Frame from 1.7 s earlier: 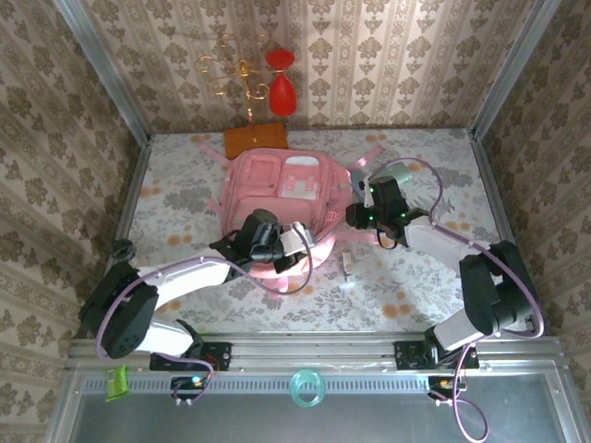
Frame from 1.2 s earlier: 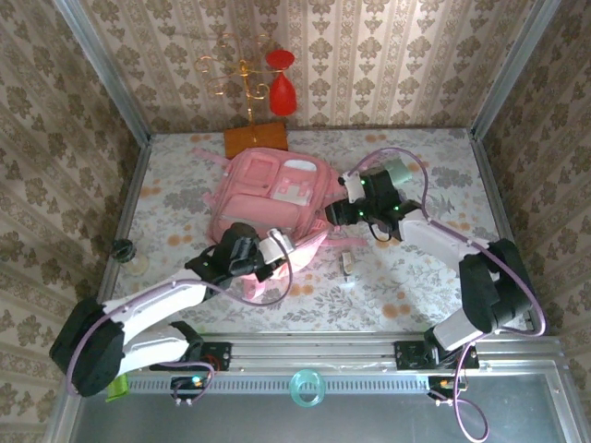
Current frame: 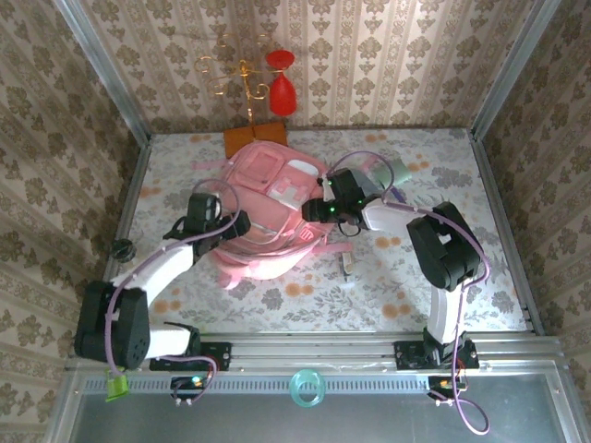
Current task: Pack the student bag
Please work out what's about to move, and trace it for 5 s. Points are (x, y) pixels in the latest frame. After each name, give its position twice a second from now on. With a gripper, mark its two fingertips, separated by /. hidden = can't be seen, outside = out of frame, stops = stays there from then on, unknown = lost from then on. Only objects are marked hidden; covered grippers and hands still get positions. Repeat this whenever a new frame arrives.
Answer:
pink backpack: (271, 208) (264, 204) (258, 201) (253, 198) stops
robot's left gripper: (221, 226)/(244, 219) (204, 194)/(228, 184) (240, 216)/(262, 212) (273, 241)/(284, 239) (275, 237)/(285, 235) (276, 237)/(280, 236) (276, 236)/(278, 235) (270, 238)/(272, 238) (272, 239)/(274, 239) (272, 241)/(273, 241) (268, 242)/(275, 242)
robot's right gripper: (304, 214)/(317, 213) (275, 228)/(288, 226) (293, 212)/(304, 209) (294, 209)/(305, 208) (295, 210)/(305, 209) (295, 210)/(305, 209) (295, 211)/(306, 210) (293, 221)/(307, 219) (293, 218)/(308, 224) (301, 218)/(304, 220) (300, 216)/(301, 217)

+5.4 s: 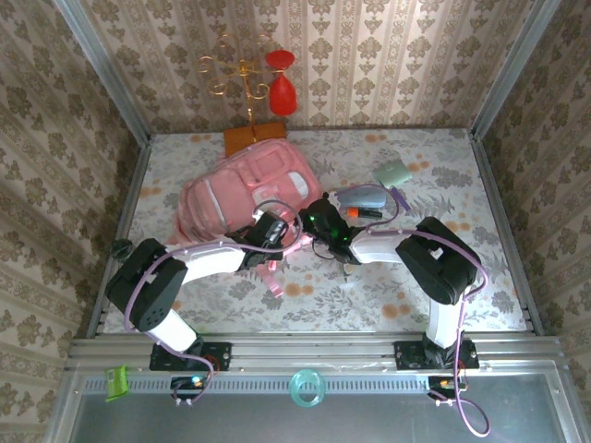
pink backpack: (248, 198) (251, 199) (255, 201) (259, 202) (264, 202) (270, 205) (272, 206) stops
robot's left gripper: (268, 243)/(274, 243) (268, 240)/(270, 240) (264, 239)/(265, 239) (251, 249)/(252, 249) (242, 246)/(243, 246) (264, 249)/(265, 249) (274, 248)/(275, 248) (272, 249)/(272, 249) (266, 238)/(267, 238) (269, 245)/(270, 245) (270, 247)/(270, 247)
robot's right gripper: (300, 216)/(300, 217) (303, 218)/(304, 218) (307, 214)/(307, 214) (316, 210)/(316, 210) (319, 199)/(320, 199) (318, 187)/(330, 191) (296, 217)/(310, 224) (308, 212)/(308, 212) (316, 195)/(319, 197) (313, 205)/(325, 210) (299, 224)/(311, 230)

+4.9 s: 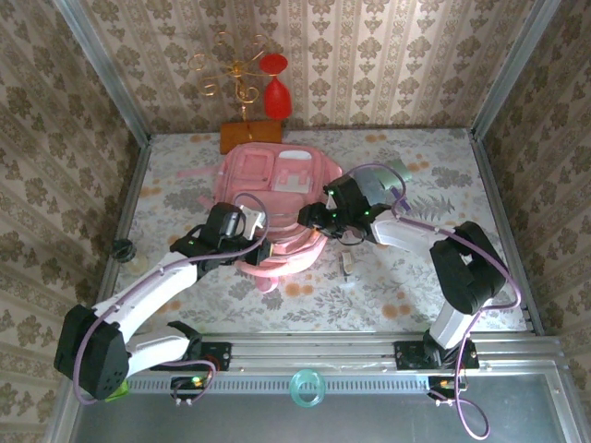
robot's left gripper: (270, 247)/(271, 247) (271, 248)/(271, 248) (271, 255)/(271, 255) (265, 255)/(265, 255) (253, 252)/(253, 252) (241, 247)/(242, 247) (246, 251)/(247, 251) (250, 254)/(251, 254) (253, 255)/(253, 256) (255, 255)/(255, 255) (238, 244)/(239, 244)
robot's right gripper: (300, 221)/(312, 227) (306, 228)/(316, 233) (309, 226)/(311, 227) (316, 219)/(316, 219) (331, 210)/(331, 210) (328, 204)/(328, 204) (311, 213)/(326, 215) (293, 242)/(309, 243) (296, 235)/(311, 241) (307, 230)/(307, 230) (312, 218)/(312, 218)

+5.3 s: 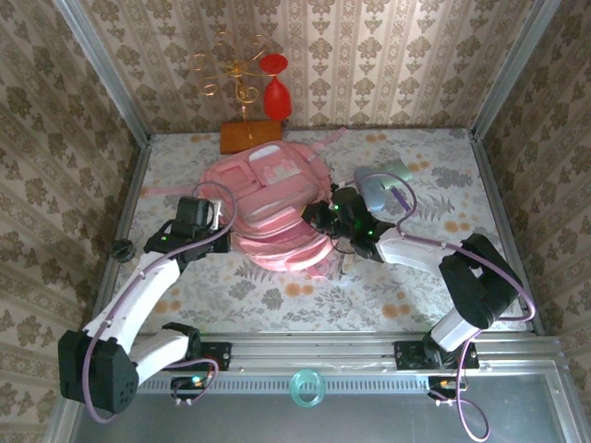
robot's left gripper: (225, 234)/(225, 234) (215, 227)/(215, 227) (190, 234)/(190, 234) (214, 239)/(227, 238) (227, 233)/(239, 233) (237, 228)/(241, 229) (225, 225)/(226, 225) (237, 223)/(247, 224) (238, 232)/(249, 233) (234, 238)/(244, 238) (236, 242)/(248, 242)
robot's right gripper: (305, 212)/(305, 212) (300, 205)/(301, 205) (306, 194)/(306, 194) (305, 191)/(305, 191) (305, 191)/(305, 191) (305, 191)/(305, 191) (311, 190)/(311, 190) (311, 188)/(314, 190) (314, 198)/(315, 198) stops

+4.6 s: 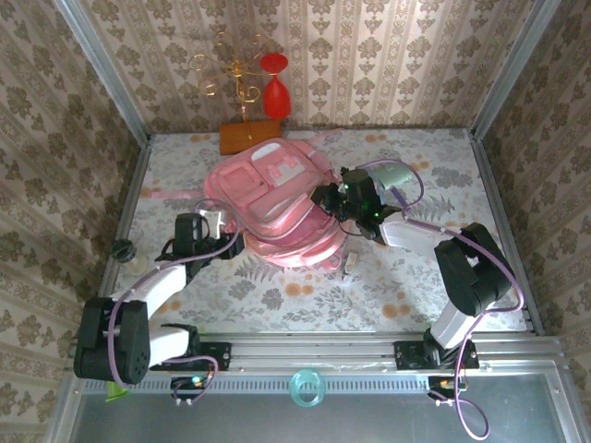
robot's left gripper: (232, 238)/(243, 238) (236, 240)/(249, 241) (237, 234)/(248, 235) (239, 233)/(250, 234) (250, 232)/(251, 233) (230, 223)/(230, 223) (240, 228)/(251, 229) (245, 233)/(256, 235) (251, 233)/(253, 233) (238, 225)/(239, 225) (237, 224)/(237, 224)
robot's right gripper: (313, 195)/(314, 196) (313, 196)/(314, 196) (313, 196)/(314, 197) (314, 197)/(314, 197) (314, 198)/(315, 198) (325, 205)/(326, 205) stops

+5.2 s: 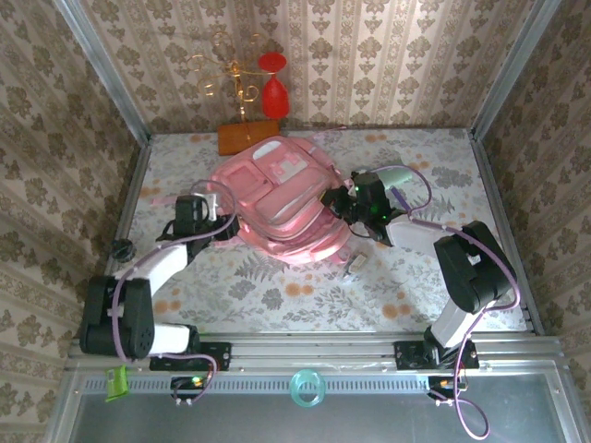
pink backpack: (280, 198) (275, 201) (271, 203) (270, 203) (269, 203) (269, 203) (269, 203) (269, 203) (272, 203) stops
blue glasses case: (369, 188) (369, 188) (369, 188) (369, 188) (369, 188) (369, 186) (369, 182) (369, 179) (292, 215) (273, 200) (268, 204)
robot's left gripper: (223, 222)/(236, 220) (251, 207)/(275, 220) (267, 199)/(285, 215) (255, 193)/(258, 195) (255, 193)/(258, 195) (256, 194)/(259, 196) (256, 195)/(259, 196) (253, 190)/(256, 191) (255, 181)/(257, 182) (251, 171)/(254, 172) (253, 170)/(255, 170)
robot's right gripper: (322, 199)/(323, 199) (296, 189)/(296, 190) (295, 190)/(295, 191) (329, 196)/(343, 201) (359, 187)/(381, 189) (362, 188)/(383, 190) (361, 193)/(380, 195) (359, 189)/(377, 191) (289, 225)/(304, 222) (268, 209)/(285, 210) (274, 197)/(299, 198)

